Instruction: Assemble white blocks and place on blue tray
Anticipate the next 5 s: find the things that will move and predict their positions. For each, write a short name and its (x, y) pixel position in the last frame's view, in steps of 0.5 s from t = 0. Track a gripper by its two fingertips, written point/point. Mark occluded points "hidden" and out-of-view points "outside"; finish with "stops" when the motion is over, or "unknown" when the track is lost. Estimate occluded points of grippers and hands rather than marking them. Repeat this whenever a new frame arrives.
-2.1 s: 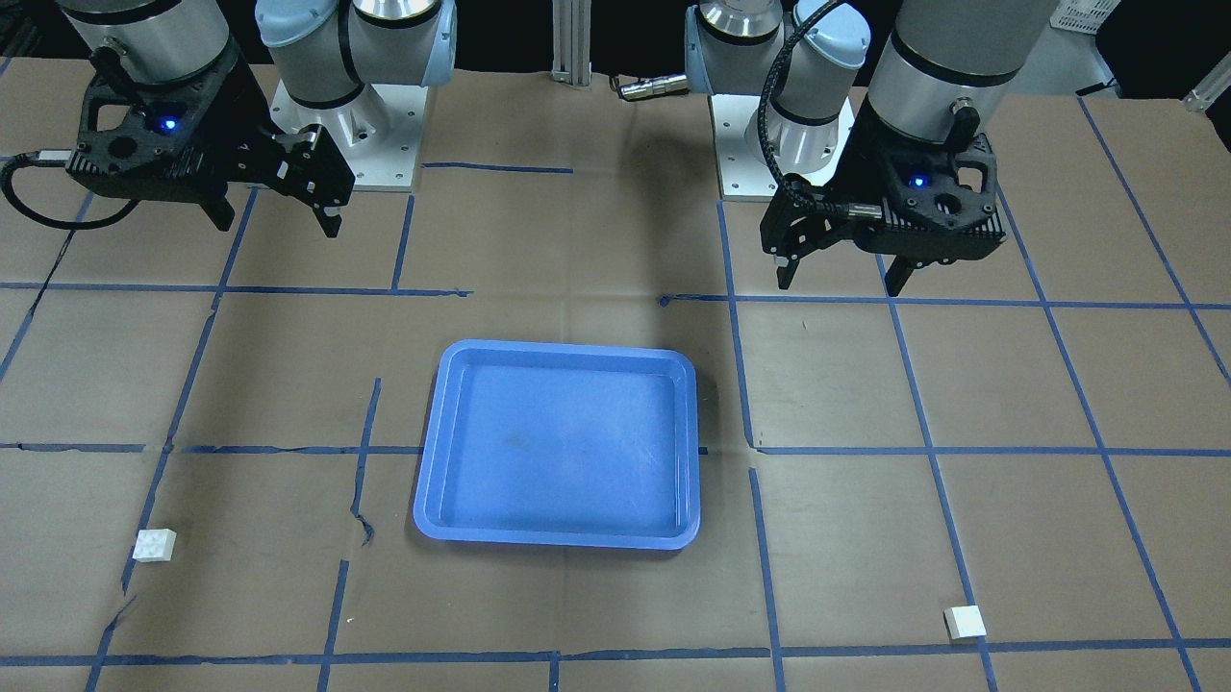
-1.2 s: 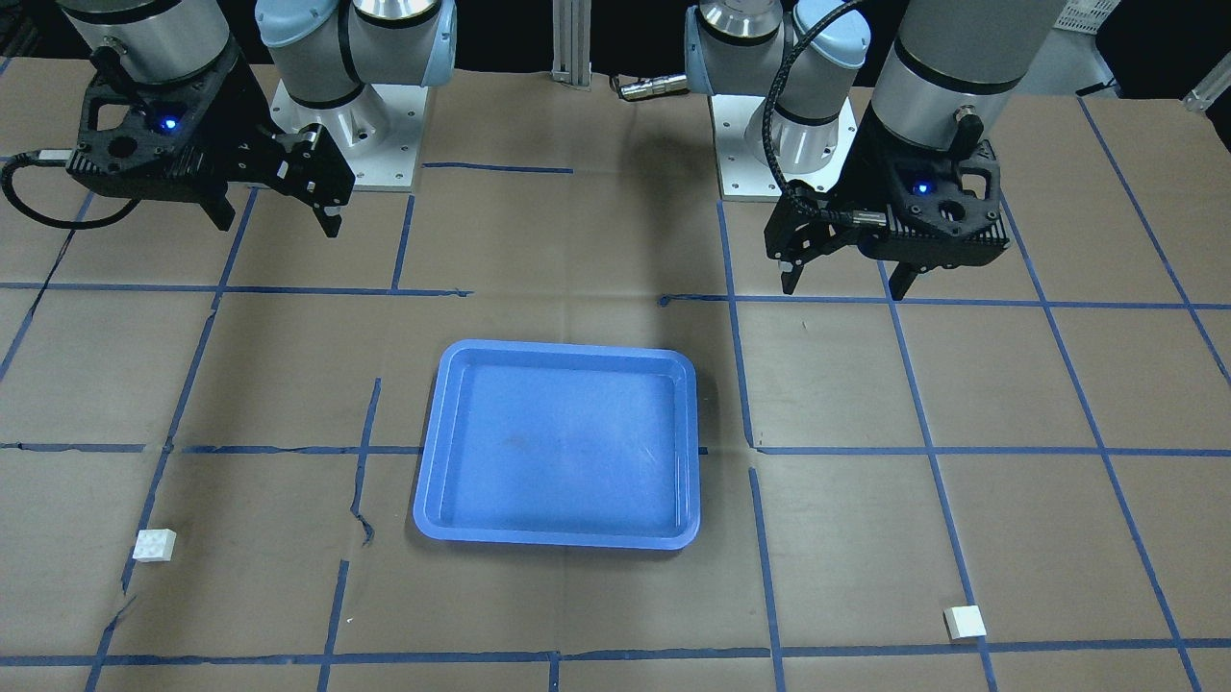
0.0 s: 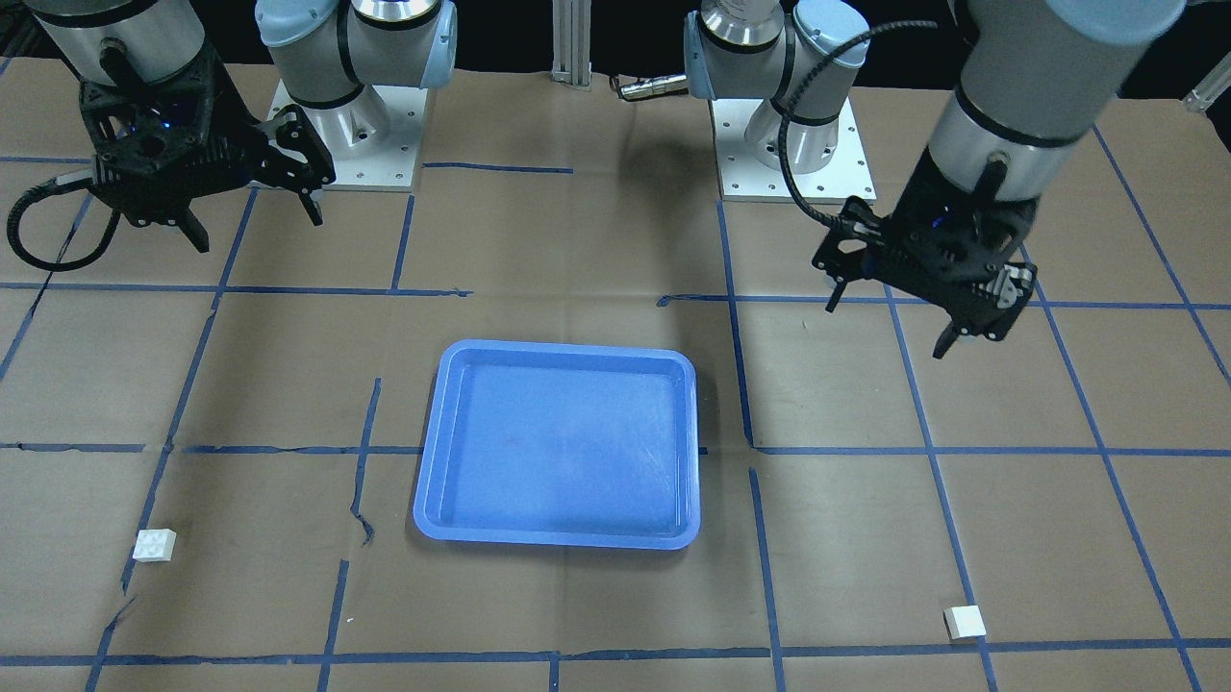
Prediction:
white block: (964, 623) (964, 623) (964, 623) (964, 623) (964, 623) (964, 623) (964, 623) (966, 622) (962, 619) (915, 602) (816, 557)
robot's left gripper: (936, 355)/(841, 312) (978, 462)/(909, 392) (998, 578)/(956, 498) (994, 621)/(966, 544) (997, 644)/(970, 567) (990, 656)/(966, 584) (980, 649)/(960, 590) (974, 638)/(962, 602) (980, 637)/(969, 607) (952, 621)/(943, 590) (830, 594)/(825, 562)
robot's right gripper: (311, 220)/(208, 247) (239, 217)/(144, 271) (143, 241)/(74, 318) (27, 303)/outside outside (61, 433)/(27, 516) (115, 475)/(84, 555) (146, 492)/(118, 567) (159, 489)/(135, 562) (164, 494)/(143, 559) (165, 511)/(154, 546)

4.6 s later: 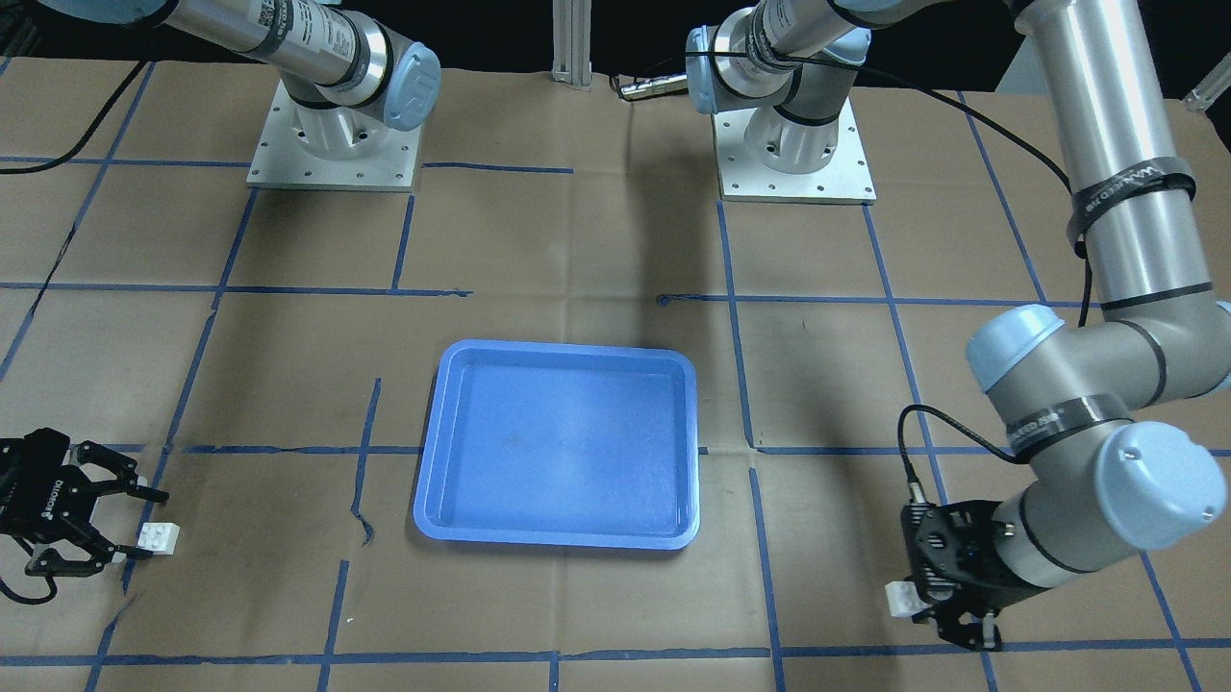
white block: (158, 538) (158, 530) (143, 532) (139, 529) (186, 495) (239, 465) (315, 454) (392, 442) (444, 434) (491, 427) (511, 432)
white block: (904, 598) (787, 544) (690, 485) (620, 439) (593, 441) (571, 442) stops
robot's left gripper: (928, 617)/(920, 586) (800, 577)/(797, 546) (681, 478)/(682, 450) (620, 443)/(619, 418) (589, 447)/(586, 423) (571, 453)/(569, 425) (579, 449)/(571, 385) (675, 380)/(639, 315) (755, 323)/(682, 273) (807, 287)/(712, 264) (820, 276)/(724, 261)
robot's right gripper: (164, 496)/(145, 558) (164, 514)/(154, 544) (152, 520)/(142, 548) (126, 524)/(113, 555) (171, 490)/(160, 520) (263, 436)/(256, 464) (321, 423)/(318, 449) (387, 429)/(384, 455) (467, 424)/(464, 449) (503, 414)/(500, 440) (512, 425)/(509, 450)

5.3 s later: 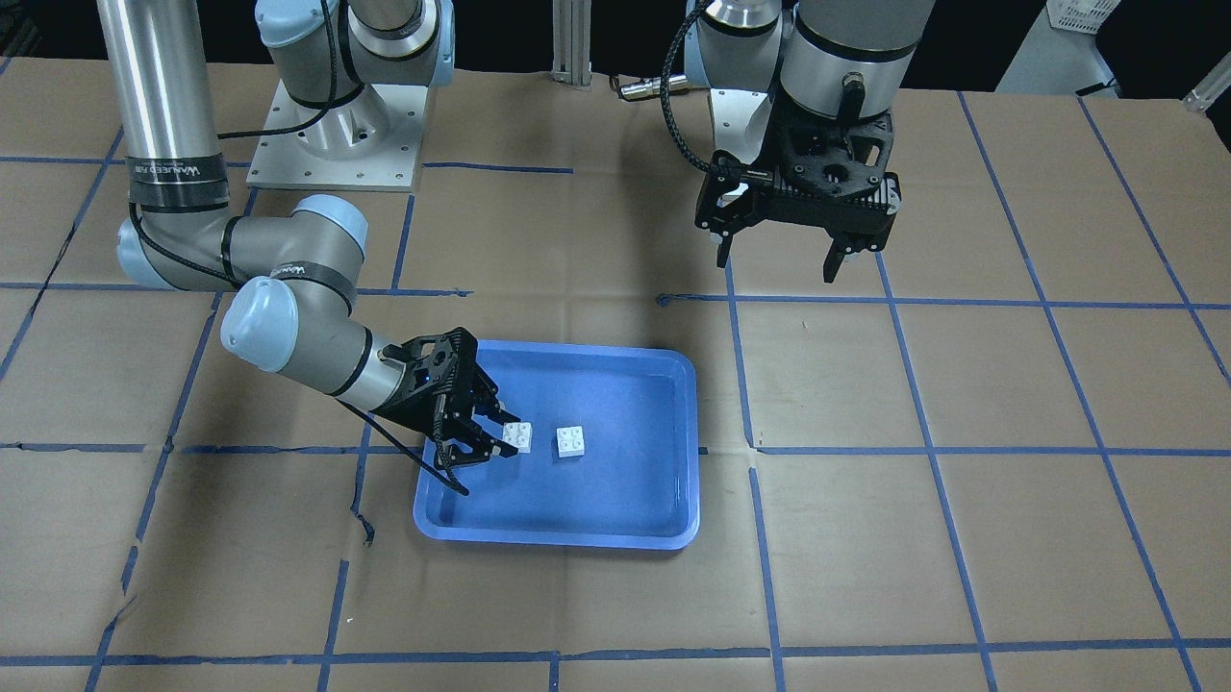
white block: (517, 438) (529, 440) (536, 439) stops
robot's left gripper: (820, 276)/(724, 262) (821, 276)/(725, 262) (821, 279)/(725, 264) (822, 281)/(725, 267) (822, 283)/(726, 269) (834, 297)/(737, 283) (855, 306)/(756, 295) (853, 294)/(755, 282) stops
robot's right gripper: (517, 426)/(514, 451) (532, 429)/(530, 453) (542, 428)/(540, 452) (543, 426)/(541, 451) (544, 426)/(543, 450) (544, 426)/(543, 450) (546, 426)/(544, 451) (547, 426)/(545, 450) (544, 411)/(541, 463) (541, 409)/(535, 472) (533, 420)/(519, 487)

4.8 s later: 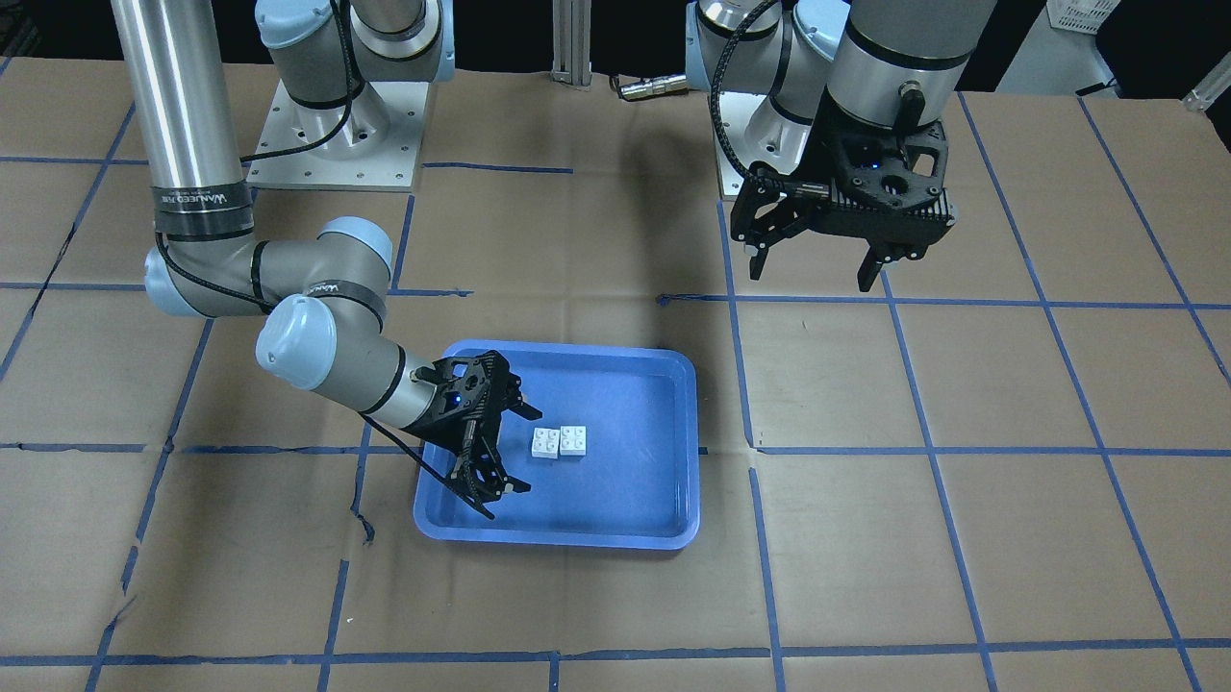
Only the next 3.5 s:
robot's right gripper: (539, 418)/(528, 484) (519, 416)/(499, 483) (479, 397)/(442, 463) (424, 381)/(356, 434) (387, 374)/(299, 401) (352, 325)/(255, 337) (330, 302)/(229, 306) (329, 289)/(227, 291)

